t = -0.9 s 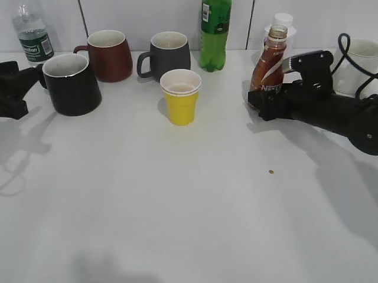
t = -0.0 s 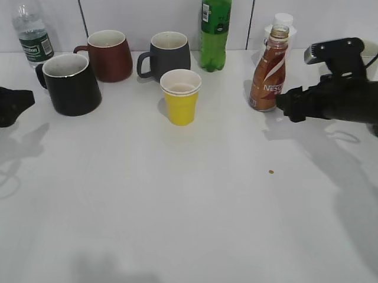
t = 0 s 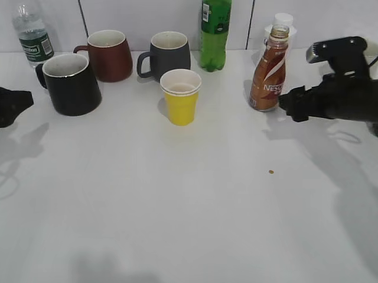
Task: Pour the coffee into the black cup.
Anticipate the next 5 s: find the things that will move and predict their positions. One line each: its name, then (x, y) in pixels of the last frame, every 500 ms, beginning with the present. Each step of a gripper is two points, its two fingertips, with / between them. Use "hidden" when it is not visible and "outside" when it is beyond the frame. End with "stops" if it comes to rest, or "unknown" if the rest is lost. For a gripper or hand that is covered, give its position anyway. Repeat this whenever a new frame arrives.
robot's left gripper: (1, 101)/(29, 98) (5, 108)/(28, 100) outside/(7, 89) outside/(11, 76) (2, 72)/(22, 74) (2, 67)/(22, 71) outside/(15, 67) outside outside outside outside
robot's right gripper: (284, 101)/(314, 94) (300, 103)/(335, 99) (336, 75)/outside outside outside stops

